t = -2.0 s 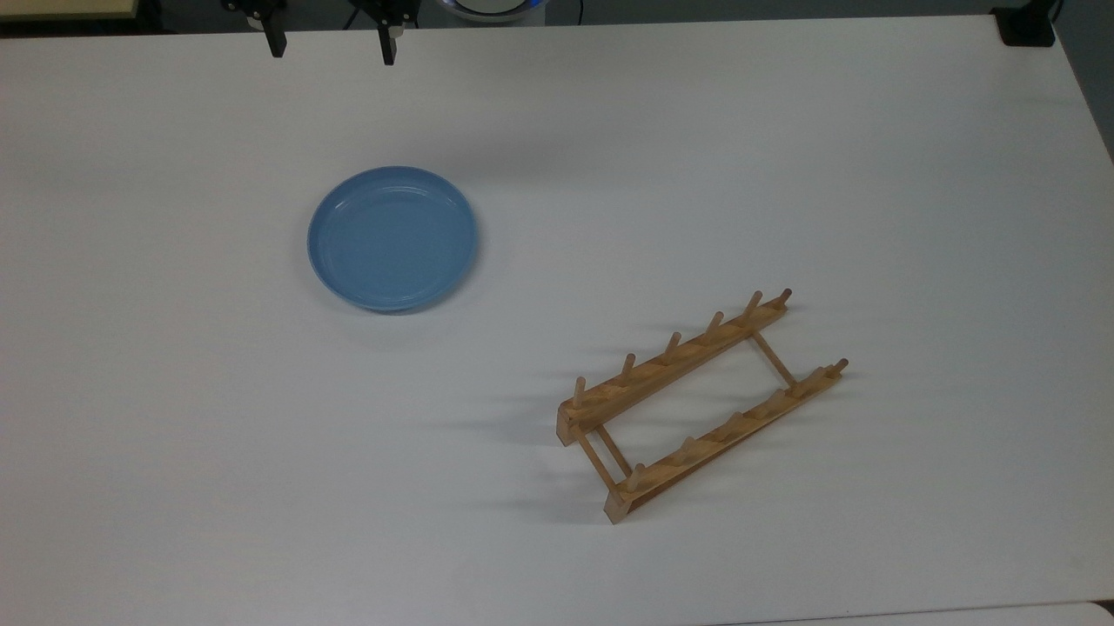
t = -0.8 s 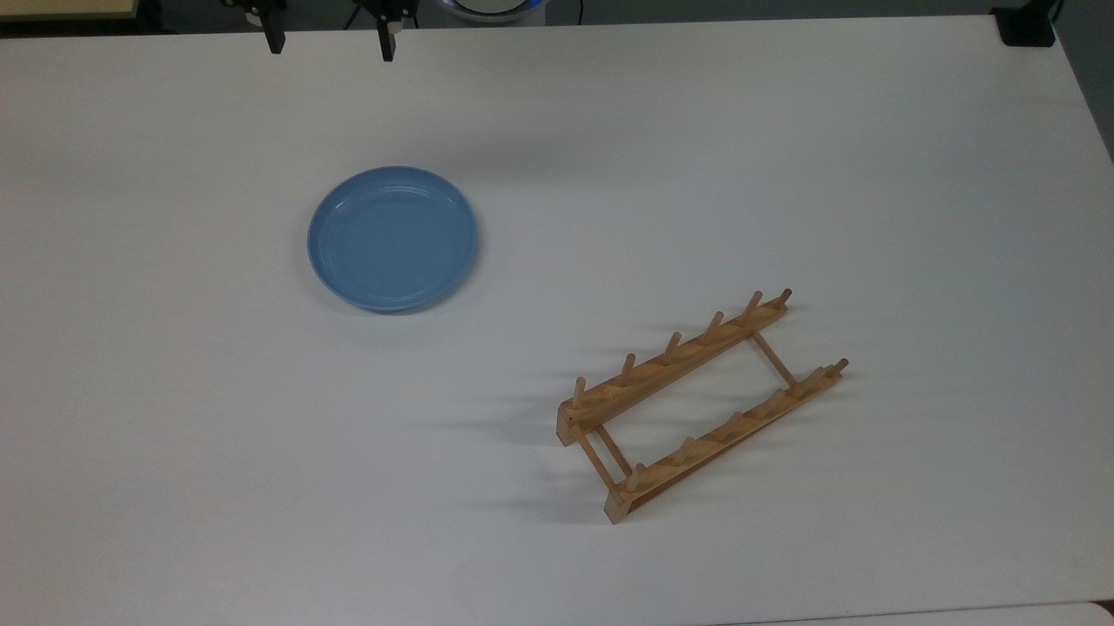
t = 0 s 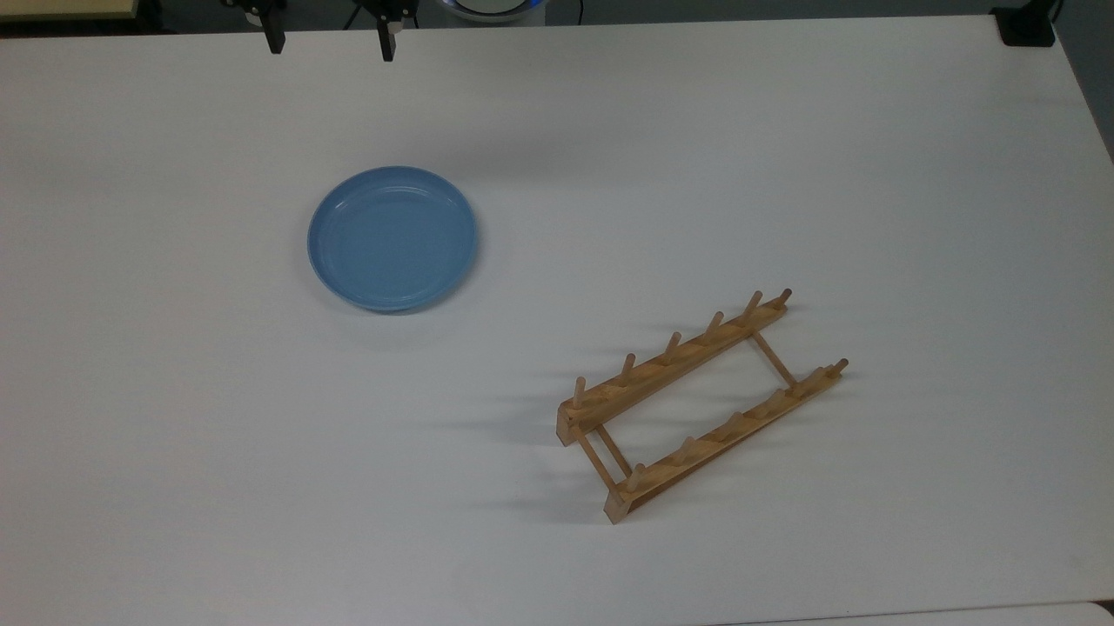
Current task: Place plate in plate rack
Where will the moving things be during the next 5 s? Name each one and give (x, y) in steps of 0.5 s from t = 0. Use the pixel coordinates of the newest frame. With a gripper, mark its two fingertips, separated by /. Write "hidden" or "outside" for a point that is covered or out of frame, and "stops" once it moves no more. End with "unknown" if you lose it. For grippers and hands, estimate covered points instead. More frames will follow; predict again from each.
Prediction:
gripper: (284, 51)/(385, 59) (284, 51)/(385, 59) (284, 52)/(385, 59) (235, 46)/(336, 43) (206, 74)/(296, 70) (221, 140)/(302, 140) (248, 194)/(319, 204) (266, 214)/(334, 226) (290, 228)/(334, 236) (304, 235)/(314, 236) (300, 237)/(304, 238)

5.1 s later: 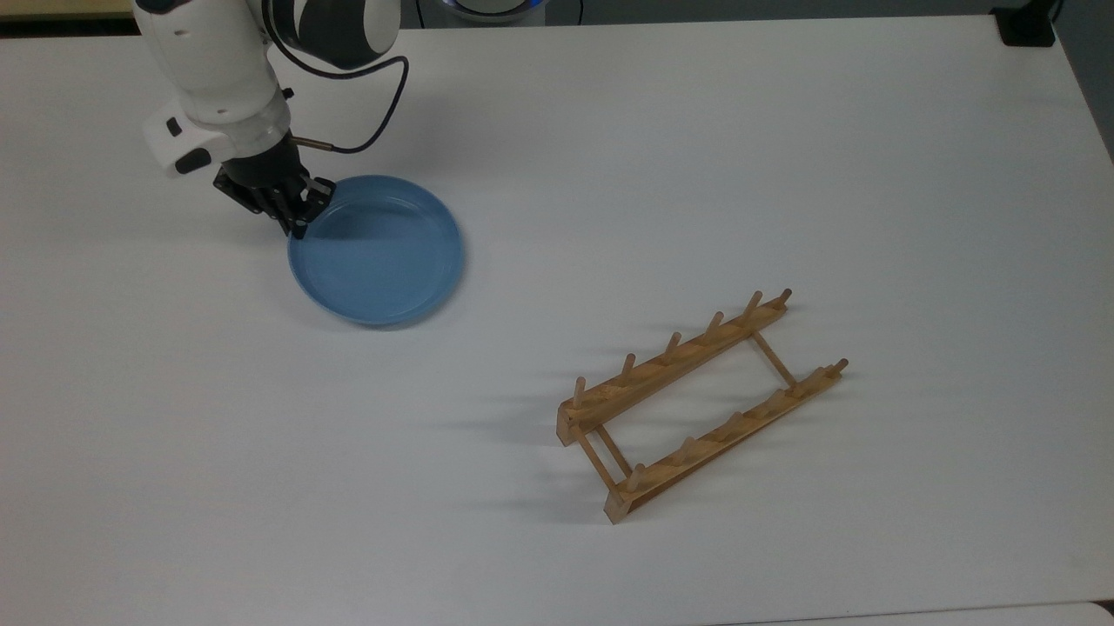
blue plate: (376, 250) (363, 252) (411, 229) (499, 264) (551, 308) (584, 351) (609, 393) (626, 407) (633, 409) (631, 414) (625, 416)
gripper: (294, 238)/(299, 239) (269, 227)/(273, 228) (295, 179)/(300, 180) (383, 190)/(388, 191) (450, 221)/(455, 224) (486, 268)/(491, 271) (515, 312)/(520, 314) (533, 326)/(538, 329) (540, 331)/(545, 334) (536, 339)/(541, 341) (530, 340)/(535, 343)

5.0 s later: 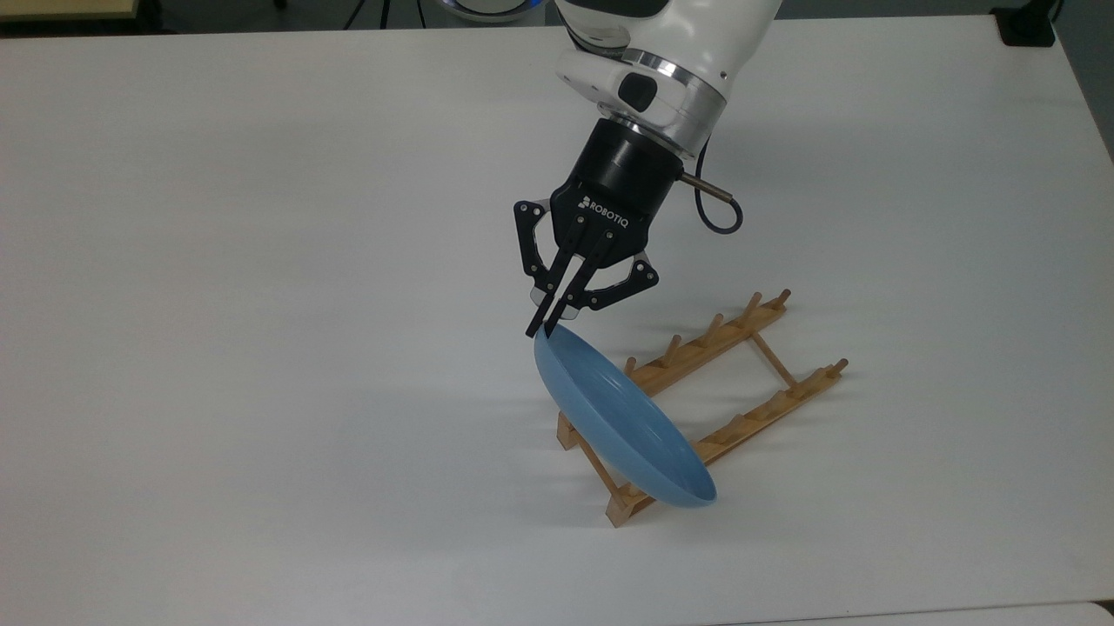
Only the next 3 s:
gripper: (530, 340)/(535, 343) (531, 335)/(536, 337) (536, 337)/(541, 339) (536, 330)/(569, 348) (514, 294)/(606, 344) (507, 206)/(602, 257) (451, 98)/(541, 146)

